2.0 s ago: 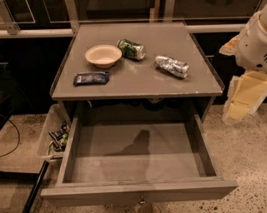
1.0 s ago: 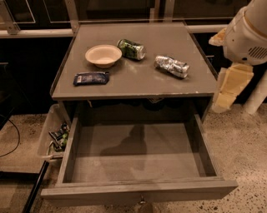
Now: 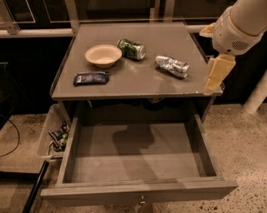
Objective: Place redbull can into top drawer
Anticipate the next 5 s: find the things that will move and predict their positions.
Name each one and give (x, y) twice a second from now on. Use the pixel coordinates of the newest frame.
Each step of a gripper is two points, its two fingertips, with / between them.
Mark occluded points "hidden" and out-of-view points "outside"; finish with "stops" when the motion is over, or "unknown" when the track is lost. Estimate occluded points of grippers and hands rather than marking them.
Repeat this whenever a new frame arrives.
silver redbull can: (172, 67) (172, 67) (172, 67) (172, 67) (172, 67) (172, 67) (172, 67) (171, 67) (171, 67) (173, 68) (179, 72)
robot gripper: (207, 93)/(200, 34) (201, 91)/(198, 34) (189, 85)/(191, 33) (181, 83)/(188, 40) (174, 82)/(183, 45) (169, 80)/(177, 48) (166, 78)/(173, 52) (165, 73)/(170, 57) (166, 71)/(170, 57) (168, 72)/(172, 58) (173, 77)/(177, 62)

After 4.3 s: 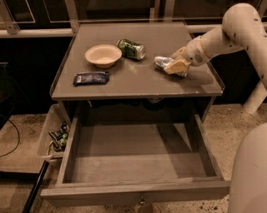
silver redbull can: (171, 67) (177, 70) (182, 74) (188, 82) (192, 107) (189, 122) (183, 131) (174, 136) (166, 142) (162, 145) (162, 146)
robot gripper: (166, 71)/(171, 57) (171, 76)/(175, 61) (177, 81)/(180, 64) (182, 90)/(185, 71) (186, 116)/(190, 97) (184, 131)/(187, 112) (177, 139)/(180, 121) (167, 144)/(170, 126) (160, 149)/(163, 132) (156, 152)/(159, 135) (156, 153)/(159, 135)

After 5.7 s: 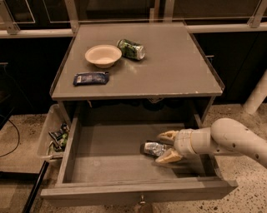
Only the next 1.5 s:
robot gripper: (156, 161)/(158, 136) (165, 167)/(165, 120) (175, 160)/(174, 106) (192, 149)/(190, 90)

